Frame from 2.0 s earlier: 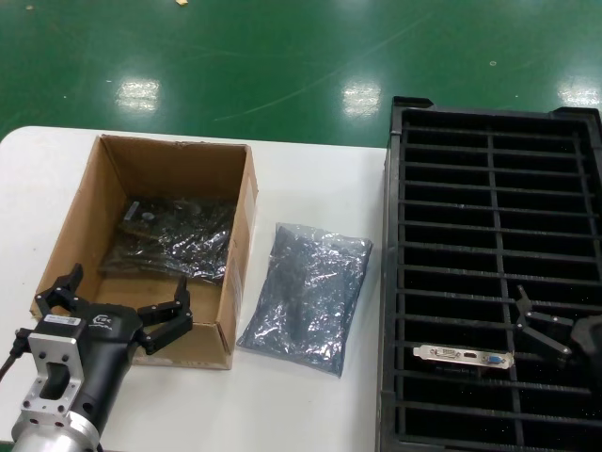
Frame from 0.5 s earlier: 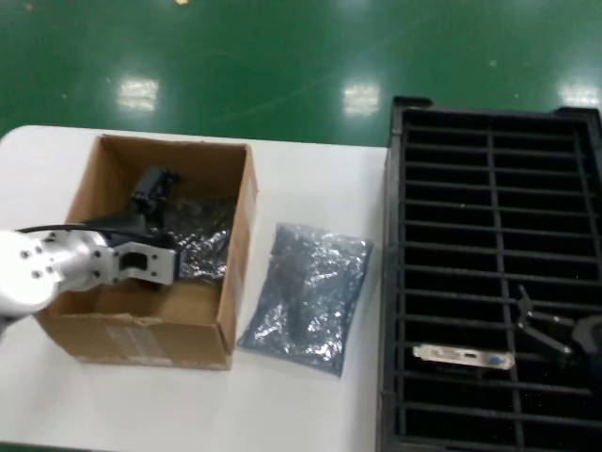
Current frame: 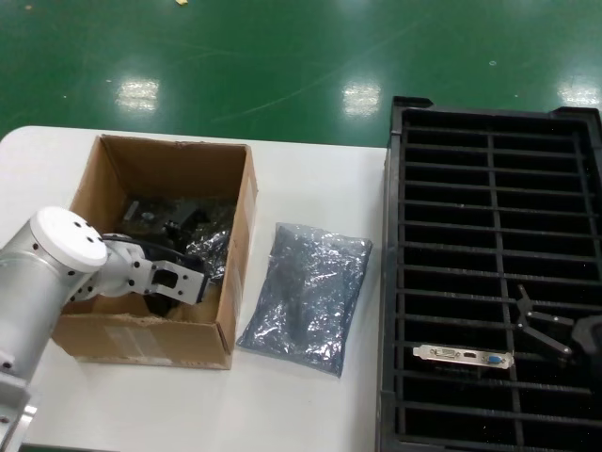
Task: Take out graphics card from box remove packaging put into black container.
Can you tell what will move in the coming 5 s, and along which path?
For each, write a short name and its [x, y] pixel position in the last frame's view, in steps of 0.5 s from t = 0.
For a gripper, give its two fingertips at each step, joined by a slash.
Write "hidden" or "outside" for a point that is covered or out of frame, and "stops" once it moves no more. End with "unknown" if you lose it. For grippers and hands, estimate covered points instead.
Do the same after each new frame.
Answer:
graphics card: [167, 237] [167, 237] [167, 237] [167, 235] [168, 230] [170, 213] [168, 192] [158, 167] [173, 194] [212, 244] [228, 254]
translucent anti-static bag: [172, 238] [172, 238] [172, 238] [172, 236] [172, 230] [170, 212] [166, 191] [155, 164] [178, 191] [218, 243] [233, 254]
robot's left gripper: [205, 221]/[184, 294] [197, 228]/[179, 292] [193, 233]/[180, 277] [188, 241]/[183, 259] [175, 239]/[174, 245] [171, 196]/[170, 200] [158, 163]/[157, 168] [159, 154]/[157, 159] [159, 184]/[157, 189] [217, 244]/[215, 249] [230, 249]/[228, 254]

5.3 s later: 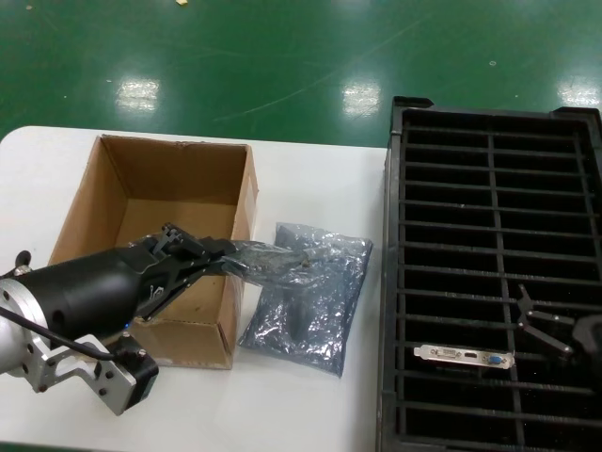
translucent anti-static bag: [243, 261] [243, 262] [244, 262] [244, 262] [242, 262] [241, 262] [238, 262] [232, 263] [231, 262] [234, 261] [237, 261]
robot's right gripper: [523, 286]/outside [447, 239]/[547, 207] [411, 241]/[496, 196] [363, 254]/[408, 216] [336, 276]/[354, 253] [314, 276]/[318, 269] [311, 258]/[314, 253] [290, 275]/[291, 270] [284, 267]/[285, 262] [277, 279]/[278, 268] [268, 270]/[274, 239]

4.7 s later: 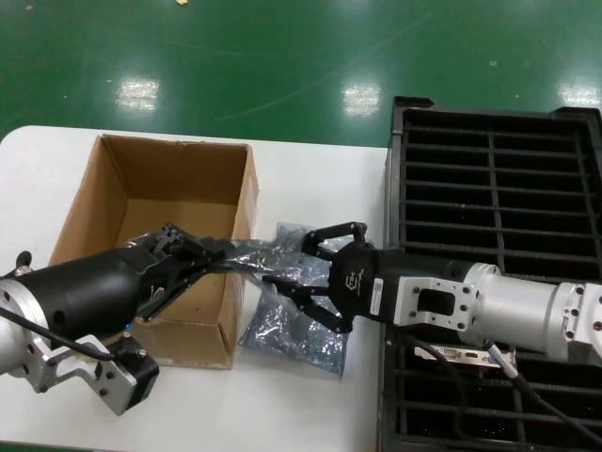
graphics card: [236, 261] [238, 262] [239, 262] [241, 258] [241, 247] [243, 252] [244, 258] [246, 263] [246, 263] [246, 264] [255, 257]
translucent anti-static bag: [235, 261] [239, 261] [239, 262] [236, 259] [232, 248] [234, 253] [235, 258] [236, 264] [237, 264] [237, 266] [239, 254]
robot's right gripper: [273, 272]/[276, 251] [265, 274]/[274, 232] [263, 268]/[269, 241] [266, 267]/[269, 254] [277, 250]/[280, 238] [281, 261]/[284, 248] [275, 266]/[278, 253] [270, 272]/[275, 252] [260, 268]/[268, 245] [264, 263]/[268, 250] [278, 252]/[282, 240]

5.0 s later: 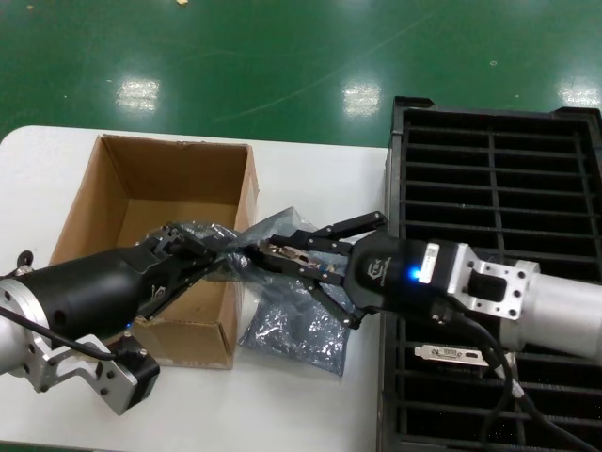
graphics card: [255, 257] [273, 259] [271, 266] [266, 267] [272, 260] [287, 249] [294, 254] [376, 194] [484, 173] [497, 242] [496, 245]
translucent anti-static bag: [239, 254] [244, 257] [245, 265] [242, 267] [245, 266] [250, 264] [253, 267] [270, 247] [284, 283] stops
robot's right gripper: [278, 252]/[282, 240] [290, 250]/[294, 237] [279, 267]/[283, 254] [266, 270]/[269, 257] [276, 259]/[279, 245] [292, 236]/[296, 222] [303, 240]/[307, 225] [383, 168]/[391, 151] [516, 156]/[526, 140] [509, 224]/[515, 209] [505, 231]/[511, 217]

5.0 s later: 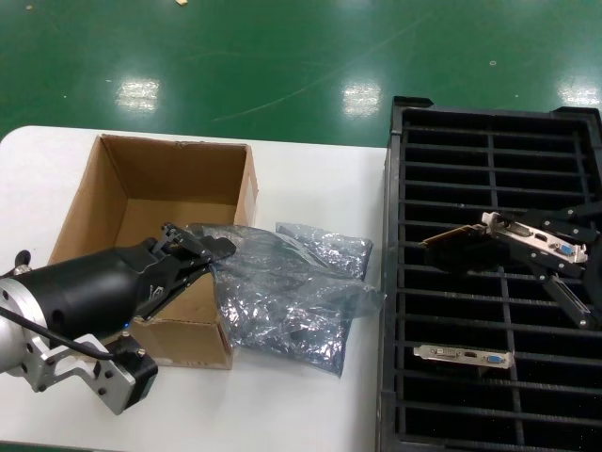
graphics card: [496, 245] [494, 265] [478, 299] [473, 306] [476, 294] [483, 293] [489, 297] [490, 294] [479, 281] stops
robot's right gripper: [505, 231]/[511, 217] [489, 252]/[492, 238] [474, 288]/[473, 275] [470, 303]/[469, 289] [477, 295]/[476, 282] [489, 291]/[488, 279] [501, 308]/[500, 295] [499, 295]/[498, 282] [481, 274]/[480, 261] stops

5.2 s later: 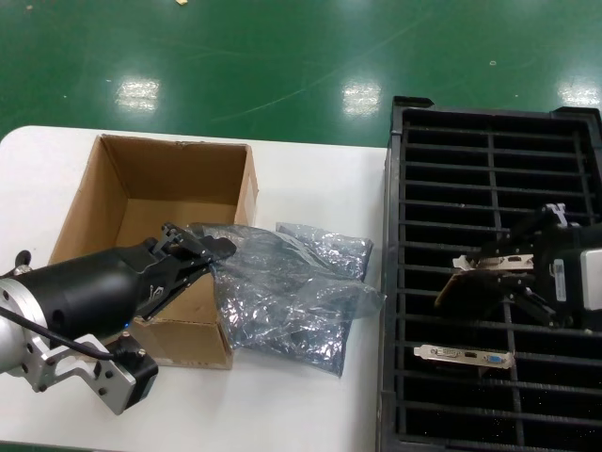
graphics card: [479, 286] [475, 284] [473, 285] [473, 287] [474, 291] [477, 296] [481, 302] [480, 308] [479, 313] stops
translucent anti-static bag: [284, 284] [284, 284] [284, 284] [284, 284] [284, 284] [284, 284] [284, 284] [284, 285] [283, 285] [298, 244] [329, 160]
robot's left gripper: [230, 249]/[228, 254] [230, 249]/[228, 254] [230, 249]/[228, 254] [230, 249]/[228, 254] [230, 249]/[228, 254] [230, 249]/[228, 254] [230, 249]/[228, 254] [230, 249]/[228, 254] [230, 249]/[228, 254] [266, 232]/[266, 238] [290, 222]/[294, 227]
robot's right gripper: [478, 276]/[478, 264] [473, 276]/[472, 264] [472, 272]/[471, 261] [470, 281]/[469, 270] [458, 293]/[458, 278] [465, 283]/[465, 270] [470, 301]/[470, 290] [473, 306]/[473, 287] [504, 290]/[514, 244] [530, 289]/[562, 213] [533, 301]/[575, 203]

